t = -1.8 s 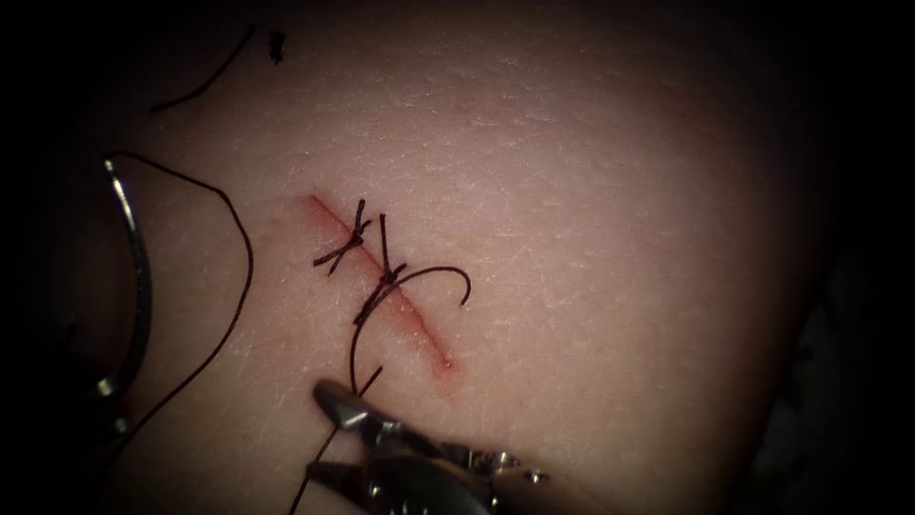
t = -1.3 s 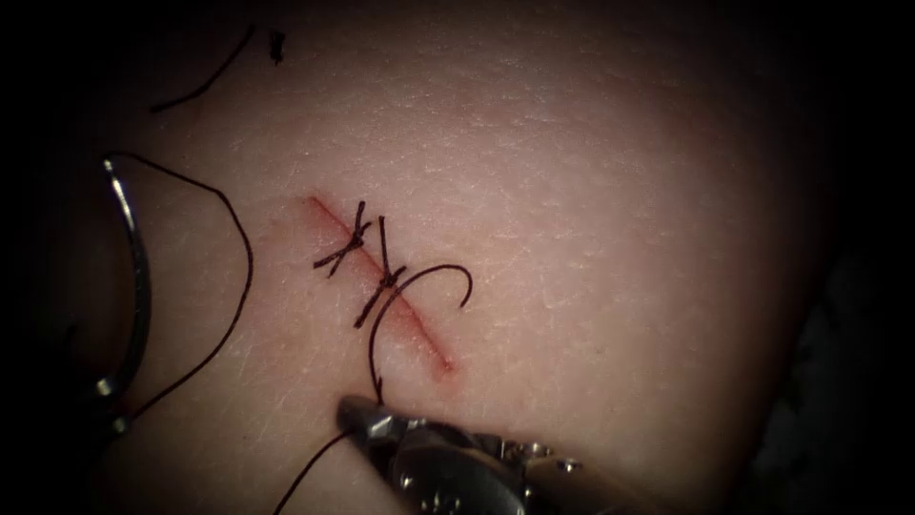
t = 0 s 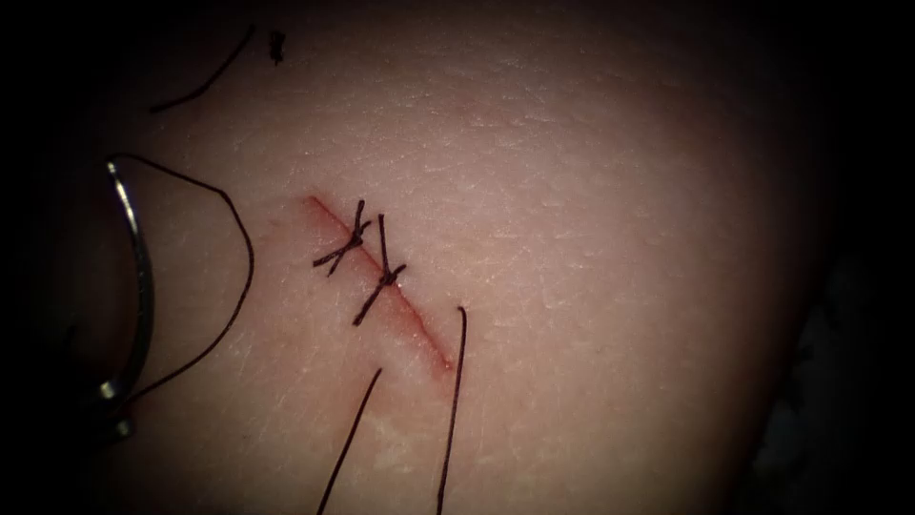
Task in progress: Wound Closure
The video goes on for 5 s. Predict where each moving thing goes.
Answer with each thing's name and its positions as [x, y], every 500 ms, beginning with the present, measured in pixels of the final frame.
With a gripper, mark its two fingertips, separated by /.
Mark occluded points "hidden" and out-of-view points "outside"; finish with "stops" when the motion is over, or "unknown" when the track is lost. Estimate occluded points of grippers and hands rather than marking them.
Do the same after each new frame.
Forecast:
long black suture thread: [295, 345] [295, 345] [290, 345] [306, 332] [387, 282] [393, 279] [394, 279] [395, 279] [395, 286] [373, 305] [329, 314]
left gripper: [117, 389]/[131, 426] [120, 390]/[134, 429] [121, 392]/[135, 430] [122, 393]/[136, 431] [124, 394]/[140, 431] [128, 395]/[143, 431] [130, 395]/[146, 431] [133, 396]/[149, 432] stops
right gripper: outside [330, 403]/[315, 485] [348, 390]/[337, 446] [349, 399]/[346, 413] outside outside outside outside [338, 420]/[336, 435] [313, 489]/[310, 505] outside

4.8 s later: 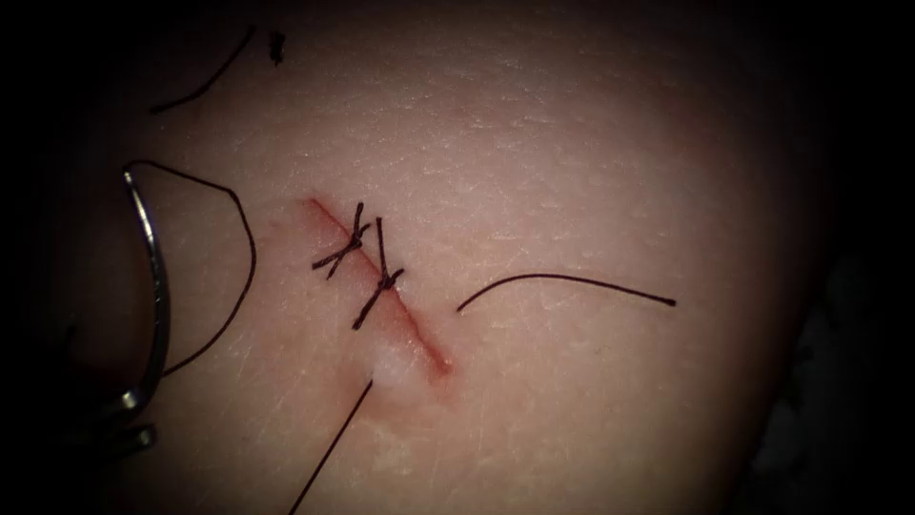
curved suture needle: [152, 293] [152, 293] [153, 293] [159, 298] [159, 298] [160, 299] [160, 299] [160, 299] [163, 258] [167, 206] [172, 154]
long black suture thread: [342, 316] [309, 310] [303, 315] [306, 315] [306, 315] [306, 314] [306, 312] [306, 312] [302, 302] [298, 290] [293, 278]
left gripper: [139, 399]/[154, 435] [139, 399]/[154, 435] [140, 399]/[156, 435] [147, 403]/[163, 439] [148, 405]/[165, 441] [149, 406]/[166, 442] [150, 405]/[166, 440] [150, 405]/[166, 439] [158, 347]/[172, 379] [168, 275]/[181, 304] [177, 203]/[189, 229]
right gripper: outside outside outside [586, 442]/[536, 513] [564, 332]/[512, 405] [538, 245]/[492, 310] [497, 250]/[483, 273] [491, 247]/[484, 263] [523, 265]/[501, 306] [563, 288]/[522, 362] [602, 312]/[543, 418]

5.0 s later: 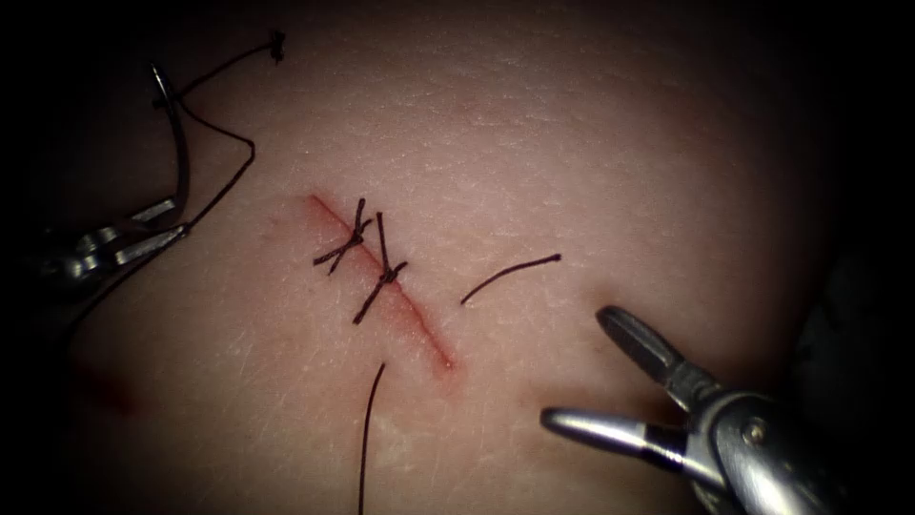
curved suture needle: [172, 154] [155, 166] stops
long black suture thread: [293, 278] [286, 251] stops
left gripper: [177, 203]/[189, 229] outside outside outside outside [339, 436]/[335, 494] [376, 469]/[367, 508] [394, 507]/[385, 513] outside outside [346, 471]/[343, 484]
right gripper: [602, 312]/[543, 418] [594, 351]/[541, 453] [598, 369]/[546, 473] [598, 372]/[546, 477] [596, 372]/[545, 477] [595, 372]/[544, 478] [587, 370]/[536, 475] [580, 370]/[528, 475] [570, 369]/[519, 474] [535, 362]/[492, 470] [483, 352]/[455, 465]

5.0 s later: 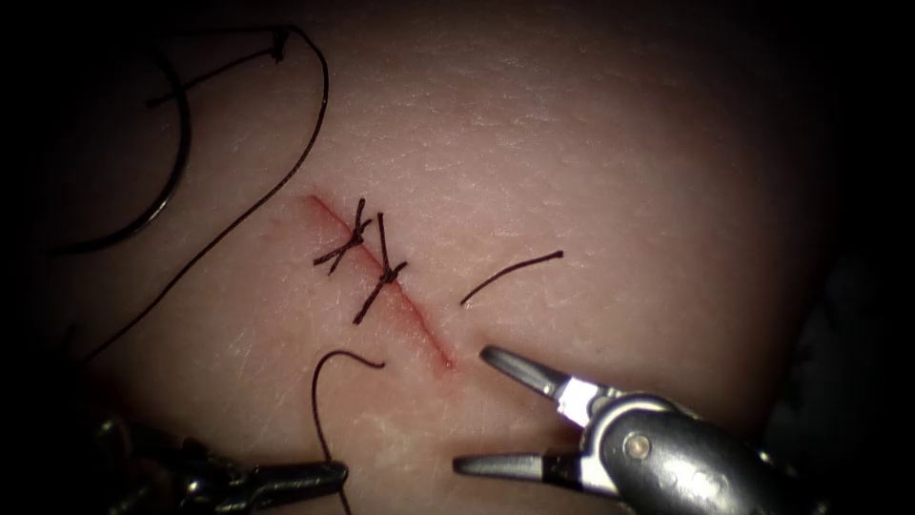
long black suture thread: [282, 250] [283, 250] [283, 253] [285, 251] [291, 249] [289, 248] [294, 249] stops
left gripper: [346, 471]/[343, 484] [346, 452]/[343, 465] [355, 449]/[352, 462] [344, 448]/[341, 461] [340, 443]/[333, 466] [344, 421]/[325, 481] [380, 421]/[365, 482] [415, 422]/[404, 483] [437, 448]/[428, 501] [432, 490]/[424, 513] [396, 505]/[394, 507]
right gripper: [483, 352]/[455, 465] [360, 330]/[350, 436] [322, 323]/[317, 425] [286, 342]/[289, 424] [259, 373]/[261, 401] [296, 357]/[296, 377] [310, 312]/[310, 329] [325, 266]/[323, 282] [333, 236]/[332, 251] [335, 236]/[334, 252] [348, 245]/[344, 271]

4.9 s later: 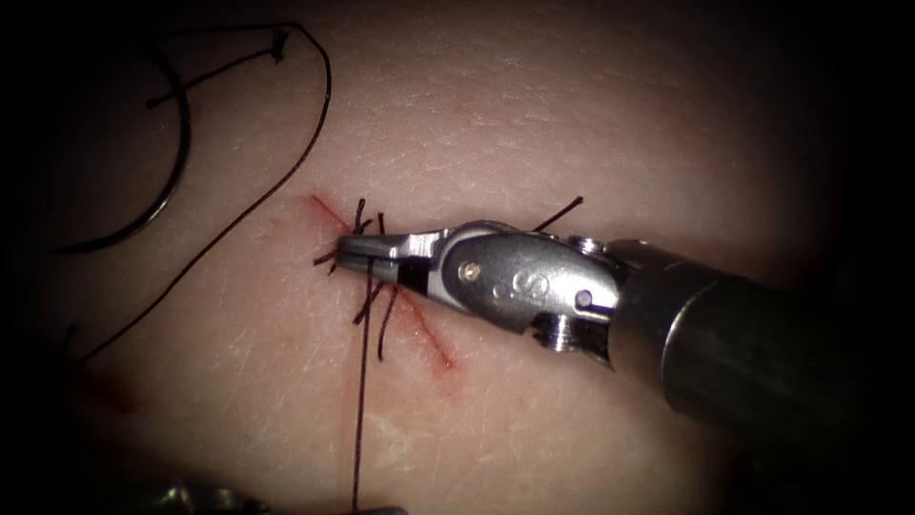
long black suture thread: [300, 252] [294, 252] [287, 252] [284, 252] [282, 253] [290, 253] [300, 252] [297, 253] [291, 254] [281, 244] [277, 243]
left gripper: [405, 513]/[402, 513] [362, 467]/[361, 475] [319, 419]/[320, 435] [316, 429]/[317, 445] [306, 431]/[308, 446] [317, 441]/[320, 474] [332, 454]/[337, 508] [331, 457]/[335, 500] [327, 459]/[329, 480] [199, 411]/[203, 427] [154, 422]/[158, 438]
right gripper: [339, 243]/[337, 259] [383, 255]/[372, 318] [427, 266]/[406, 376] [241, 240]/[255, 351] [217, 299]/[226, 340] [280, 291]/[283, 312] [353, 261]/[353, 277] [358, 270]/[358, 286] [346, 289]/[347, 306] [364, 310]/[356, 407] [412, 187]/[408, 227]

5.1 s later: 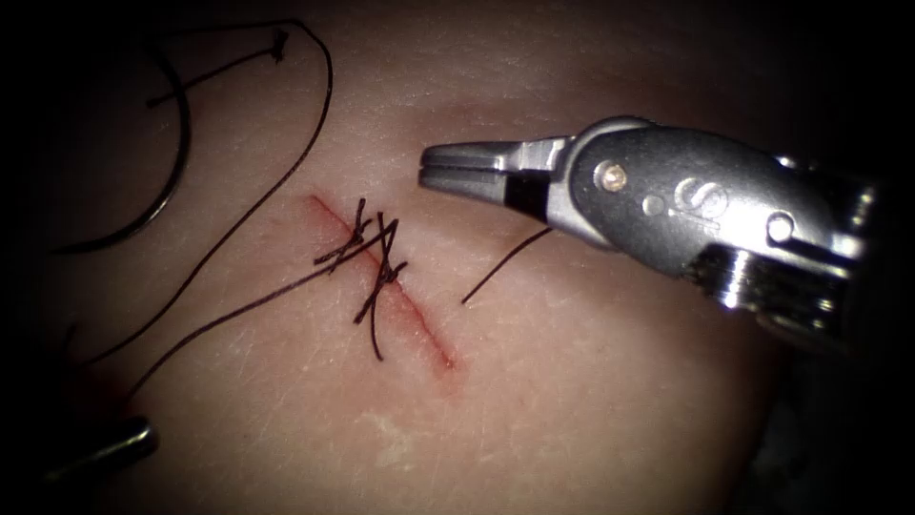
long black suture thread: [276, 243] [275, 243] [278, 247] [286, 260] [295, 268] [300, 269] [292, 267] [288, 253] [291, 248] [295, 240] [300, 243]
left gripper: [150, 428]/[154, 443] [148, 421]/[152, 435] [196, 349]/[200, 365] [266, 328]/[269, 343] [323, 368]/[324, 383] [348, 426]/[347, 441] [308, 379]/[308, 398] [311, 284]/[312, 305] [380, 279]/[380, 301] [405, 259]/[405, 279] [407, 277]/[407, 295]
right gripper: [423, 154]/[420, 176] [320, 175]/[319, 191] [278, 258]/[279, 274] [282, 299]/[281, 315] [285, 270]/[281, 286] [296, 247]/[291, 262] [299, 298]/[297, 313] [287, 349]/[288, 377] [281, 332]/[286, 426] [286, 340]/[293, 443] [310, 348]/[315, 432]

